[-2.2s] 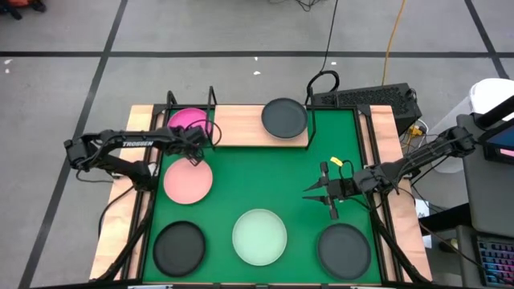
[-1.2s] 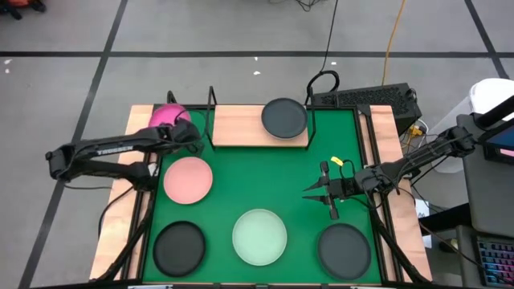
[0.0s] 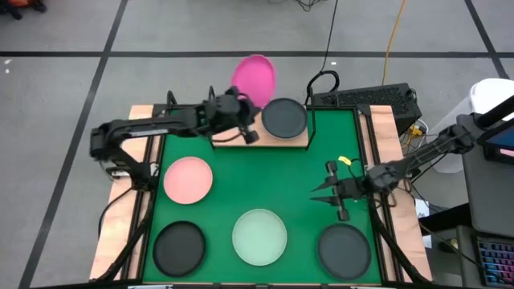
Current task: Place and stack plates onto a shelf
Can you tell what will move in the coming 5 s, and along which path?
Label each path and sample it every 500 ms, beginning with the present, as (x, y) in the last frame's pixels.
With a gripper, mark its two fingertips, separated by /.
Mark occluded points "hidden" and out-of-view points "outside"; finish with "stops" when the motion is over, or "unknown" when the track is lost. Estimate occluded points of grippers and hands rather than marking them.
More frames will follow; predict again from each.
magenta plate: (253, 82) (265, 91) (278, 99) (286, 110) (285, 116) stops
robot's left gripper: (262, 108)/(262, 108) (283, 119)/(284, 120) (285, 124)/(285, 125) (284, 126)/(284, 127) (283, 123)/(283, 128) (259, 136)/(260, 142) (238, 169)/(239, 174) (235, 162)/(237, 167) (231, 152)/(234, 157) stops
robot's right gripper: (312, 197)/(311, 192) (325, 195)/(323, 190) (324, 195)/(323, 190) (324, 195)/(323, 190) (323, 195)/(322, 190) (321, 192)/(320, 187) (321, 192)/(320, 187) (317, 192)/(316, 187) (303, 195)/(303, 190) (285, 208)/(284, 204) (274, 217)/(274, 213)

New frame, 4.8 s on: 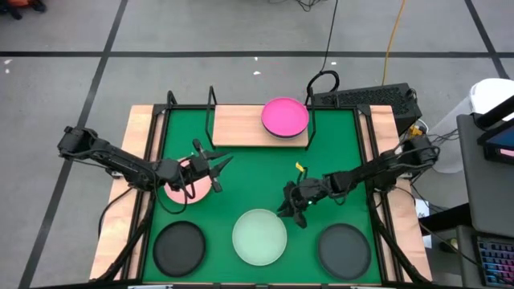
mint green plate: (259, 237) (261, 234) (264, 226) (265, 227) (265, 227) (266, 226) (269, 220) (266, 208) (262, 159) (278, 113) (284, 114)
robot's right gripper: (277, 216)/(276, 213) (268, 215)/(268, 210) (267, 211)/(267, 203) (267, 207)/(267, 198) (269, 209)/(269, 200) (272, 206)/(272, 201) (269, 195)/(269, 195) (269, 194)/(269, 194) (270, 126)/(270, 126) (296, 95)/(296, 95) (298, 95)/(301, 92)

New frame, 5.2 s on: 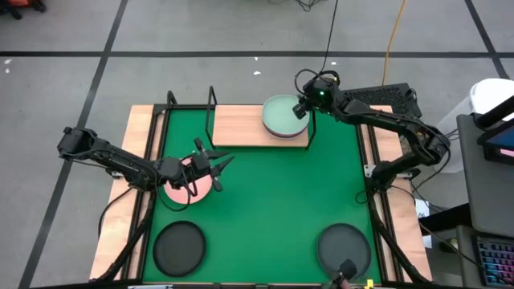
light pink plate: (188, 180) (188, 180) (188, 180) (188, 180) (188, 180) (188, 180) (189, 181) (192, 184) (194, 184) (196, 184) (202, 178)
robot's left gripper: (232, 152)/(235, 157) (233, 165)/(235, 170) (216, 174)/(218, 178) (208, 190)/(211, 194) (206, 193)/(209, 197) (207, 194)/(209, 197) (210, 195)/(212, 199) (213, 196)/(216, 200) (214, 195)/(216, 199) (215, 195)/(217, 199) (217, 197)/(218, 198)
robot's right gripper: (297, 95)/(302, 90) (298, 142)/(299, 134) (309, 173)/(307, 165) (309, 182)/(308, 173) (309, 182)/(307, 173) (309, 182)/(307, 173) (298, 160)/(300, 151) (285, 138)/(288, 131) (285, 134)/(287, 127) stops

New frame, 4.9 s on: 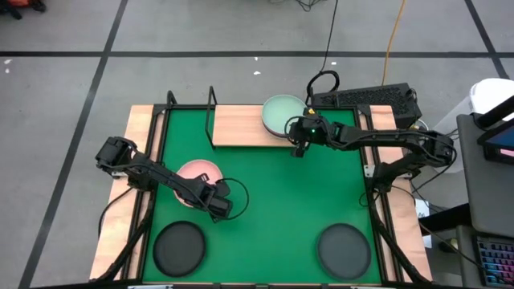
light pink plate: (198, 183) (222, 158) (246, 133) (236, 114) (238, 120) stops
dark gray plate: (344, 251) (344, 251) (344, 251) (344, 251) (344, 251) (344, 251) (344, 251) (344, 251) (344, 251) (322, 210) (296, 157)
robot's left gripper: (217, 197)/(219, 200) (229, 200)/(229, 200) (249, 158)/(249, 159) (244, 133)/(244, 134) (244, 139)/(244, 140) (244, 139)/(245, 145) (245, 142)/(247, 149) (248, 164)/(249, 172) (243, 177)/(244, 184) stops
robot's right gripper: (285, 132)/(288, 125) (290, 129)/(293, 121) (304, 135)/(306, 126) (308, 154)/(309, 144) (307, 157)/(308, 148) (307, 157)/(308, 148) (309, 168)/(308, 159) (323, 208)/(320, 201) (331, 229)/(329, 223) (333, 226)/(333, 223) (299, 202)/(299, 201)

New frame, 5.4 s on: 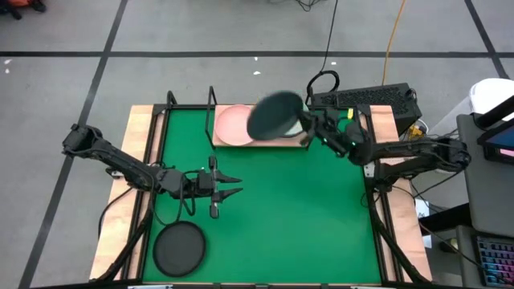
dark gray plate: (275, 116) (256, 116) (240, 119) (238, 126) stops
black plate: (179, 249) (179, 249) (179, 249) (179, 249) (179, 249) (179, 249) (179, 249) (186, 247) (218, 235) (239, 157) (239, 131)
robot's left gripper: (243, 181)/(243, 189) (238, 185)/(238, 192) (237, 186)/(237, 194) (238, 181)/(238, 189) (236, 173)/(238, 180) (204, 207)/(205, 213) (190, 221)/(191, 226) (191, 222)/(192, 227) (212, 214)/(212, 214) (227, 142)/(228, 143) (221, 100)/(222, 101)
robot's right gripper: (296, 110)/(296, 110) (260, 101)/(261, 100) (257, 103)/(258, 103) (257, 99)/(261, 94) (286, 129)/(287, 121) (313, 171)/(312, 162) (313, 181)/(311, 172) stops

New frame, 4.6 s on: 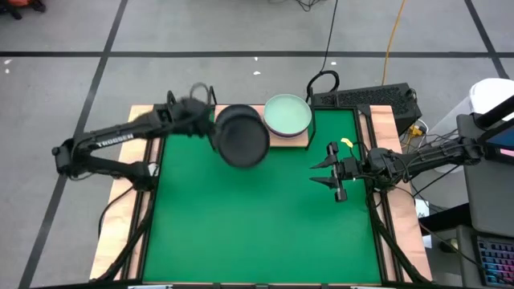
black plate: (243, 141) (239, 129) (234, 116) (234, 116) (235, 120) (235, 124) stops
robot's left gripper: (225, 128)/(225, 129) (222, 102)/(223, 102) (219, 100)/(220, 101) (219, 100)/(219, 101) (220, 102)/(221, 103) (225, 93)/(228, 96) (231, 78)/(233, 82) (221, 118)/(221, 118) (204, 137)/(204, 137) (204, 150)/(204, 150) (205, 156)/(205, 156)
robot's right gripper: (312, 178)/(310, 169) (312, 177)/(310, 169) (312, 177)/(310, 169) (312, 177)/(310, 169) (312, 177)/(310, 169) (312, 177)/(310, 169) (316, 167)/(316, 158) (327, 160)/(327, 152) (345, 159)/(345, 151) (330, 165)/(330, 162) (325, 167)/(325, 167)

